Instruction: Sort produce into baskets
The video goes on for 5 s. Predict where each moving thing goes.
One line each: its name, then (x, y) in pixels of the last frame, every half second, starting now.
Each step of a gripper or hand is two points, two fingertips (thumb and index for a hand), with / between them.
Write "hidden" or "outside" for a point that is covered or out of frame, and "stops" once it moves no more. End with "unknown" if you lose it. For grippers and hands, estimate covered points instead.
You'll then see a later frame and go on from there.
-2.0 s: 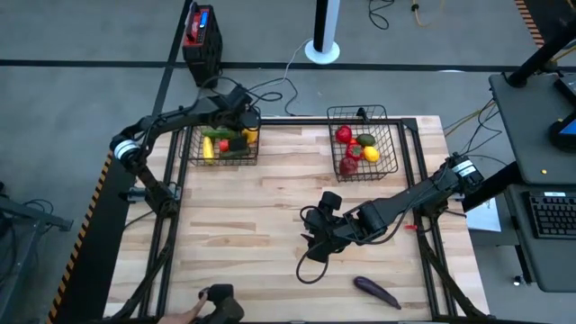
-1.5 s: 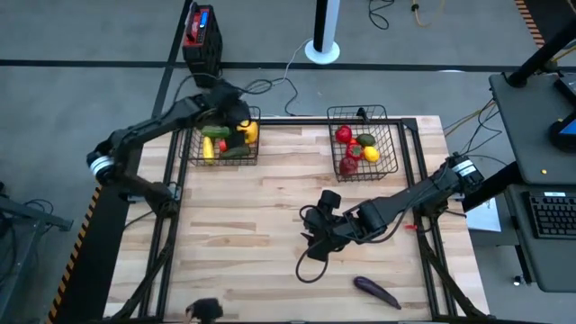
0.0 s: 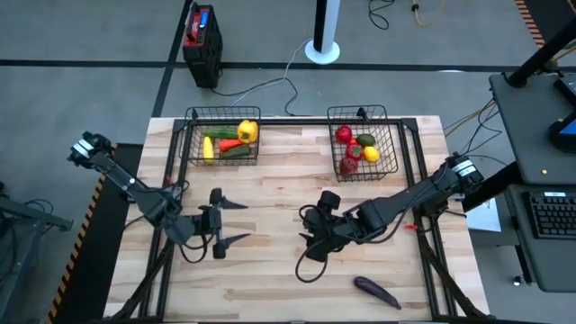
purple eggplant: (376, 292) (376, 292) (376, 292) (376, 292) (376, 292) hidden hidden hidden (302, 263) (279, 255) (271, 244)
robot's left gripper: (248, 209)/(250, 233) (254, 197)/(256, 222) (255, 178)/(261, 202) (251, 169)/(256, 194) (250, 174)/(251, 201) (253, 175)/(255, 202) (254, 174)/(257, 200) (267, 188)/(268, 213) (267, 191)/(268, 217) (258, 216)/(255, 243) (266, 228)/(261, 254)
robot's right gripper: (301, 233)/(306, 214) (301, 237)/(305, 218) (338, 262)/(344, 245) (378, 292)/(387, 276) (373, 305)/(382, 289) (370, 301)/(380, 286) (367, 292)/(372, 284) (341, 276)/(344, 267) (300, 266)/(301, 256) (278, 266)/(277, 255) (266, 248)/(265, 236)

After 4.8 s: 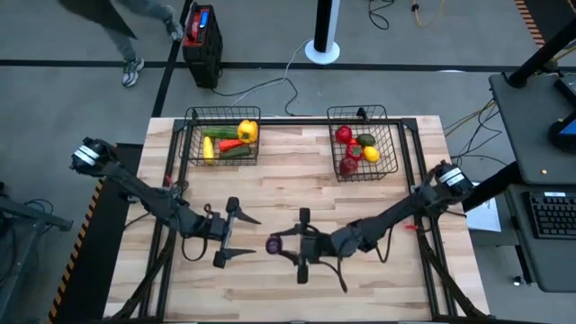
purple eggplant: (274, 245) (268, 244) (268, 244) (259, 216) (250, 188) (241, 163) (234, 151) (227, 143) (228, 143) (232, 134) (233, 134)
large black panel: (97, 9) (70, 38) (72, 70) (77, 129) (82, 188) (88, 237) (97, 241) (106, 244) (112, 241) stops
hand on the left: outside outside outside outside outside (32, 303)/(28, 321) (48, 309)/(49, 321) (62, 292)/(66, 301) (69, 201)/(73, 210) (86, 132)/(88, 142) (140, 43)/(142, 54)
hand on the right: outside outside outside outside outside (104, 135)/(118, 140) (110, 145)/(123, 145) (103, 158)/(115, 154) (68, 172)/(79, 170) outside outside
robot's left gripper: (261, 225)/(255, 251) (272, 226)/(270, 252) (275, 229)/(275, 246) (276, 234)/(276, 240) (265, 208)/(266, 213) (233, 163)/(236, 167) (218, 158)/(220, 162) (209, 144)/(211, 148) (209, 137)/(210, 141) (219, 134)/(219, 138) (220, 133)/(220, 138)
robot's right gripper: (271, 249)/(271, 237) (264, 248)/(263, 236) (264, 249)/(263, 235) (264, 248)/(263, 229) (278, 230)/(281, 206) (290, 213)/(296, 193) (289, 211)/(296, 192) (289, 212)/(296, 193) stops

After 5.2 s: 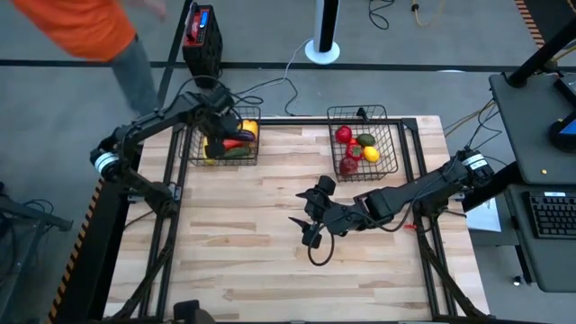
purple eggplant: (233, 134) (229, 133) (226, 138) (226, 147) (227, 156) stops
robot's left gripper: (220, 135)/(221, 140) (215, 135)/(216, 140) (213, 140)/(214, 144) (211, 136)/(212, 142) (214, 131)/(218, 137) (236, 166)/(238, 174) (246, 194)/(247, 203) (250, 181)/(250, 186) (241, 170)/(241, 174) (231, 176)/(231, 177) (217, 182)/(217, 182)
robot's right gripper: (290, 216)/(296, 196) (290, 216)/(296, 196) (290, 216)/(296, 196) (290, 218)/(296, 198) (291, 219)/(296, 198) (287, 234)/(287, 212) (295, 227)/(293, 204) (318, 212)/(317, 190) (340, 200)/(340, 179) (369, 193)/(369, 173) (371, 200)/(370, 180)

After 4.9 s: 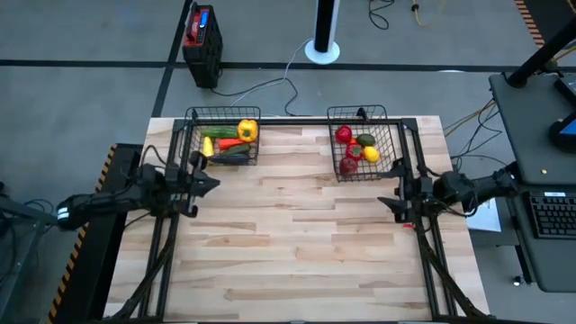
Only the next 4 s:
robot's left gripper: (221, 183)/(221, 183) (221, 186)/(221, 186) (228, 171)/(228, 172) stops
robot's right gripper: (373, 199)/(372, 179) (371, 206)/(369, 186) (365, 209)/(363, 190) stops

